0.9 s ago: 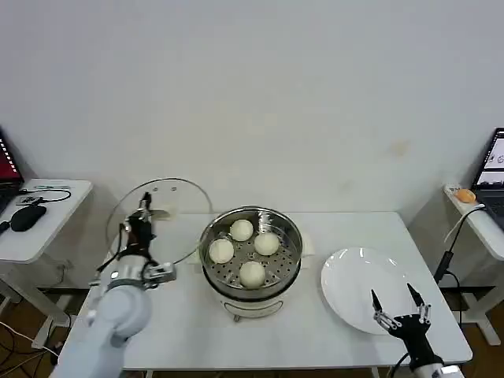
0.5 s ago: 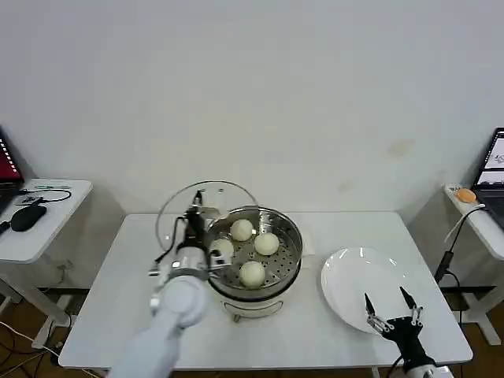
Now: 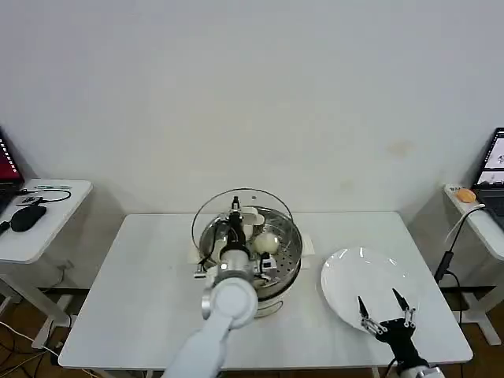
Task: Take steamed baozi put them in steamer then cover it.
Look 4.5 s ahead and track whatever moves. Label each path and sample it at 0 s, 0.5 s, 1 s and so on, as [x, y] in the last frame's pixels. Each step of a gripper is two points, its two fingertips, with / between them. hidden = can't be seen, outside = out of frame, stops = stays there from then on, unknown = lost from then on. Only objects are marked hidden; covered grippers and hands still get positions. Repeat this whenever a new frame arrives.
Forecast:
glass lid with cream handle: [243, 229] [250, 238] [250, 244] stops
robot's left gripper: [240, 199]/[240, 199] [251, 208]/[251, 208] [252, 214]/[252, 214] [252, 205]/[253, 226] [250, 207]/[251, 227] [250, 213]/[253, 234] [230, 213]/[242, 235] [145, 239]/[181, 249] [109, 284]/[147, 285] [110, 299]/[146, 298]
robot's right gripper: [362, 292]/[392, 286] [359, 293]/[388, 287] [356, 294]/[385, 287] [354, 295]/[383, 288] [352, 295]/[381, 288] [352, 297]/[380, 290] [352, 301]/[380, 294] [349, 305]/[378, 297] [345, 307]/[374, 300] [343, 308]/[371, 301]

